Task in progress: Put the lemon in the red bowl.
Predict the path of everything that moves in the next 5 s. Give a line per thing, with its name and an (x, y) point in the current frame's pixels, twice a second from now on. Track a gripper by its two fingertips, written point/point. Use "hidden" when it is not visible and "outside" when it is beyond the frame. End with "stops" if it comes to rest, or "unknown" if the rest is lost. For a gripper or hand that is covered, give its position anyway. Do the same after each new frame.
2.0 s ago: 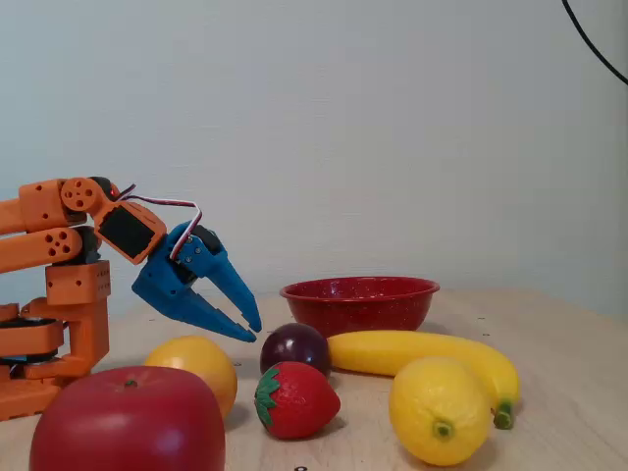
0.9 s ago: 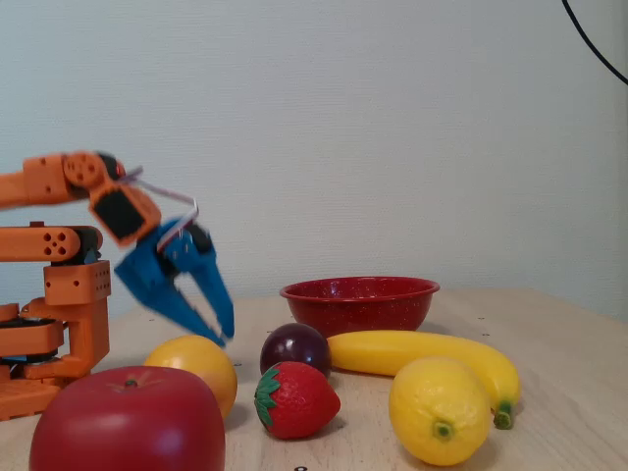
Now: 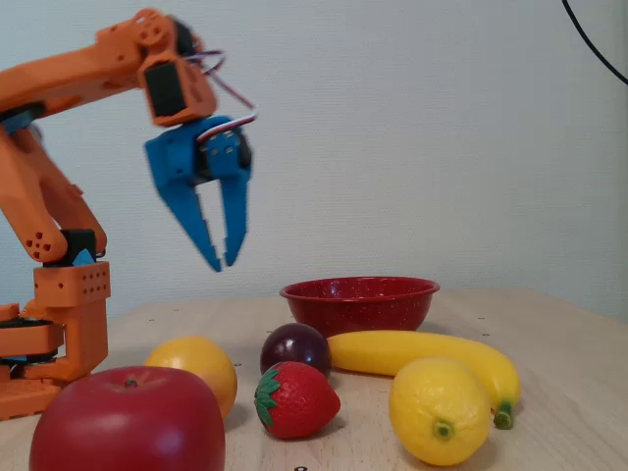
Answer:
blue robot gripper: (219, 271)/(230, 265) (253, 260)/(265, 255) (286, 294)/(350, 287) (294, 344)/(455, 285) (320, 391)/(504, 314) (352, 435)/(537, 354) (359, 443)/(541, 362) (366, 452)/(546, 370) (373, 460)/(551, 378) (373, 460)/(535, 398) (373, 460)/(519, 418)

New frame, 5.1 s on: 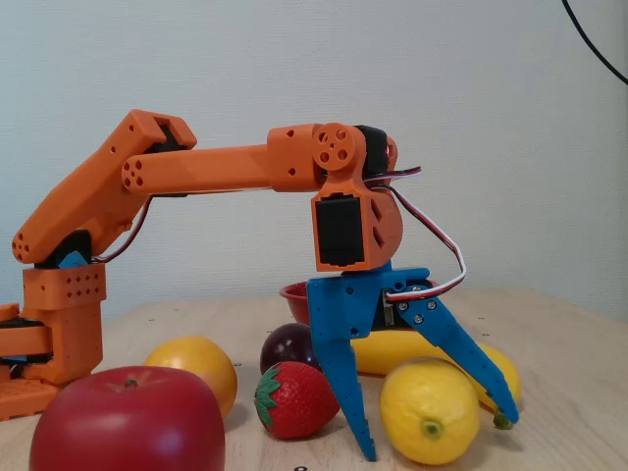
yellow lemon: (430, 411) (429, 410) (417, 407) (370, 371) (353, 251) (342, 178) (341, 193) (355, 238) (362, 280) (373, 302) (380, 305)
blue robot gripper: (373, 460)/(516, 422) (379, 456)/(509, 425) (373, 448)/(490, 426) (325, 404)/(436, 394) (318, 287)/(415, 262) (320, 212)/(391, 177) (330, 225)/(380, 185) (349, 270)/(389, 227) (349, 292)/(387, 258) (347, 268)/(375, 248) (346, 222)/(356, 212)

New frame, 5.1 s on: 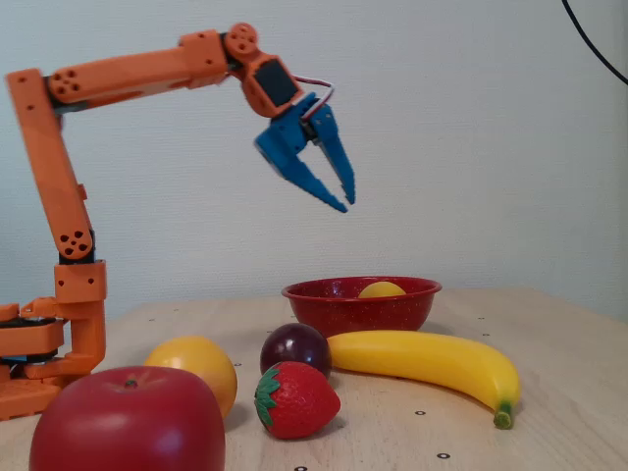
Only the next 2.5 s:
blue robot gripper: (345, 212)/(352, 203) (324, 249)/(329, 239) (302, 287)/(306, 276) (284, 314)/(287, 303) (271, 327)/(275, 316) (258, 339)/(262, 329)

